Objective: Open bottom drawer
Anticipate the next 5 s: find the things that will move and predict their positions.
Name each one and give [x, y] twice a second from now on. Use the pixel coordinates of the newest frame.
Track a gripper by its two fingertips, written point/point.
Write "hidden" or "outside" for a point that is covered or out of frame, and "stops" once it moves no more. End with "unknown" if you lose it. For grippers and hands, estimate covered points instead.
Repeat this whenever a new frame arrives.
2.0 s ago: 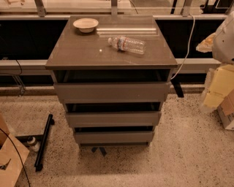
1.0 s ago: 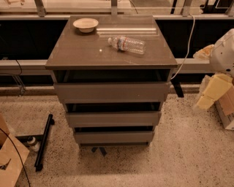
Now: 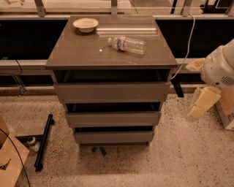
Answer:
robot gripper with yellow fingers: [186, 67]/[189, 119] [178, 81]/[181, 127] [175, 89]/[178, 129] [173, 92]/[172, 129] [170, 95]/[166, 128] [168, 99]/[164, 133] [157, 108]/[155, 141] [154, 113]/[152, 144] [151, 117]/[149, 148] [150, 120]/[148, 149] [147, 127]/[142, 154]

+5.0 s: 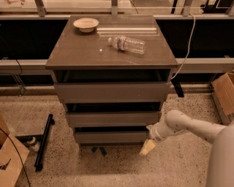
robot gripper with yellow fingers: [147, 127]/[142, 154] [145, 129]/[139, 154] [144, 130]/[137, 154] [143, 130]/[135, 153] [144, 127]/[135, 149] [143, 126]/[134, 146] [140, 127]/[131, 145] [139, 129]/[130, 144] [136, 132]/[130, 143] [133, 135]/[130, 142] [132, 137]/[131, 142]

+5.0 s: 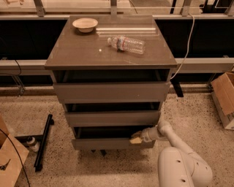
grey cabinet drawer: [114, 139] [114, 139] [114, 139] [114, 139] [114, 139] [114, 140] [114, 141] [114, 141] [114, 142] [114, 143] [114, 145]
robot gripper with yellow fingers: [132, 137]/[131, 142] [131, 137]/[130, 142] [133, 136]/[130, 144] [137, 134]/[131, 147] [140, 133]/[131, 150] [142, 135]/[132, 152] [142, 137]/[132, 154] [142, 137]/[132, 154] [141, 139]/[133, 155] [141, 142]/[133, 157] [139, 149]/[135, 159]

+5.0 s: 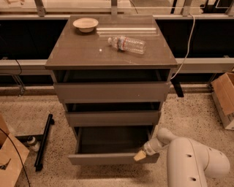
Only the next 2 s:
robot gripper with yellow fingers: [139, 149]/[135, 159] [139, 149]/[135, 159] [140, 150]/[135, 162] [142, 151]/[135, 165] [144, 153]/[135, 169]

